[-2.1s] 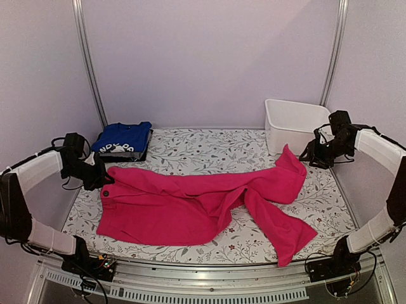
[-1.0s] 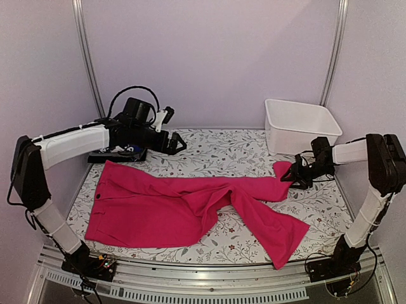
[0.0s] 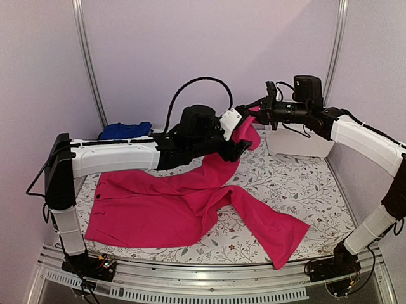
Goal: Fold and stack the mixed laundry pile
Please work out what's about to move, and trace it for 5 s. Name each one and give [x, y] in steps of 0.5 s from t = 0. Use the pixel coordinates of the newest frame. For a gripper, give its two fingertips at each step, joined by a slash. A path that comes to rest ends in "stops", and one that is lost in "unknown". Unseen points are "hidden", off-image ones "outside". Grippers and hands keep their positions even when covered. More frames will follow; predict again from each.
pink trousers: [189, 201] [188, 200] [183, 201] [182, 201] [184, 200] [188, 205] [193, 204] [193, 203] [194, 203] [195, 203] [197, 197]
robot's left gripper: [236, 128]/[250, 143] [224, 118]/[224, 118] [200, 127]/[200, 126] [192, 124]/[192, 124] [170, 103]/[171, 102] [150, 156]/[159, 166] [159, 186]/[165, 201] [158, 175]/[163, 190] [157, 184]/[161, 194] [154, 178]/[154, 178] [138, 158]/[138, 158]
robot's right gripper: [243, 110]/[243, 110] [253, 93]/[263, 105] [242, 146]/[253, 123] [228, 174]/[239, 151] [242, 108]/[243, 107] [274, 149]/[275, 149] [291, 143]/[291, 143] [294, 146]/[294, 146] [296, 149]/[296, 149] [301, 151]/[301, 151] [326, 167]/[327, 167]

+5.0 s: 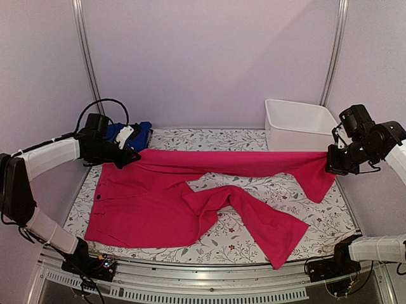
pink trousers: [197, 197] [199, 194] [195, 200] [196, 200] [200, 201] [204, 202] [204, 202] [204, 201] [204, 202] [205, 206] [206, 205]
robot's left gripper: [138, 157]/[138, 157] [152, 143]/[155, 144] [131, 131]/[150, 134] [126, 161]/[145, 156] [115, 190]/[134, 177] [102, 202]/[119, 187] [90, 192]/[108, 180] [106, 180]/[124, 170] [111, 184]/[129, 175] [102, 195]/[121, 185] [104, 179]/[122, 170]
robot's right gripper: [327, 169]/[328, 169] [323, 162]/[327, 164] [292, 148]/[308, 152] [279, 220]/[293, 225] [278, 215]/[292, 227] [308, 194]/[321, 207] [313, 188]/[326, 198] [286, 165]/[298, 170] [279, 174]/[291, 176] [304, 182]/[317, 188] [304, 171]/[317, 176]

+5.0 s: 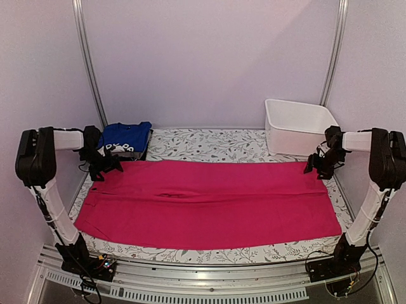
pink trousers: [206, 205] [206, 205] [207, 210] [208, 214] stops
robot's left gripper: [104, 179]/[122, 170] [112, 178]/[129, 169] [108, 194]/[126, 184] [100, 169]/[117, 158] [88, 151]/[103, 138] [87, 154]/[102, 141] [82, 165]/[98, 150] [82, 175]/[95, 162] [91, 172]/[99, 164] [101, 168]/[106, 162] [105, 166]/[105, 166]
robot's right gripper: [305, 172]/[317, 177] [284, 178]/[296, 182] [291, 184]/[303, 191] [301, 176]/[313, 184] [314, 162]/[325, 168] [314, 167]/[324, 171] [314, 168]/[321, 171] [316, 168]/[316, 168] [317, 165]/[317, 166] stops

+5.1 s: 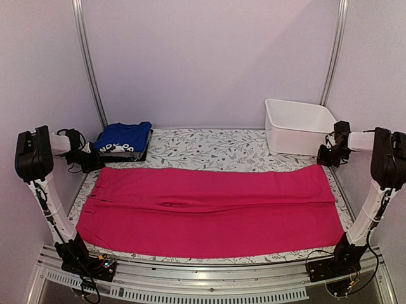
pink trousers: [209, 213] [210, 207] [210, 200] [210, 199] [210, 213] [212, 211] [217, 201] [216, 200] [213, 201] [209, 202] [200, 200]
robot's left gripper: [104, 165]/[104, 165] [96, 142]/[96, 142] [92, 138]/[92, 138] [74, 170]/[74, 170] [81, 193]/[81, 193] [92, 193]/[92, 193] [86, 168]/[86, 168] [82, 180]/[82, 180] [78, 168]/[92, 153] [118, 186]/[133, 174] [93, 196]/[101, 176]
robot's right gripper: [319, 162]/[319, 162] [328, 123]/[328, 123] [331, 114]/[331, 114] [352, 165]/[353, 165] [337, 192]/[337, 192] [319, 188]/[319, 189] [325, 152]/[325, 152] [344, 181]/[344, 181] [340, 163]/[352, 173] [305, 182]/[316, 189] [277, 182]/[288, 187]

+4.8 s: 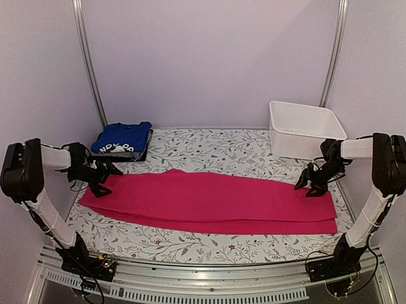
pink trousers: [207, 203] [191, 196] [188, 194] stops
robot's left gripper: [110, 193]/[121, 175] [88, 191]/[98, 172] [146, 170]/[163, 175] [150, 192]/[159, 205] [142, 206]/[149, 222] [138, 207]/[143, 220] [140, 211]/[140, 211] [141, 205]/[141, 205] [143, 199]/[143, 199] [142, 194]/[142, 194] [142, 193]/[142, 193]
robot's right gripper: [295, 188]/[305, 195] [266, 171]/[276, 176] [271, 159]/[281, 159] [247, 195]/[252, 187] [243, 211]/[246, 203] [246, 206]/[249, 200] [250, 199]/[250, 198] [254, 206]/[259, 194] [250, 207]/[256, 194] [249, 204]/[254, 192] [253, 198]/[255, 193]

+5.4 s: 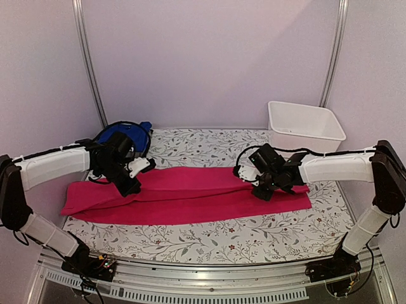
robot's left gripper: [139, 192]/[139, 192] [138, 211]/[140, 217] [142, 174]/[156, 193] [159, 159]/[177, 168] [161, 173]/[180, 179] [164, 186]/[181, 194] [163, 196]/[177, 206] [176, 208]/[182, 219] [189, 209]/[192, 219] [189, 213]/[191, 221] [189, 213]/[189, 213]
robot's right gripper: [257, 187]/[257, 187] [259, 203]/[260, 201] [258, 200]/[273, 179] [292, 172]/[306, 178] [310, 188]/[319, 195] [307, 193]/[314, 198] [308, 194]/[311, 196] [311, 192]/[311, 192] stops

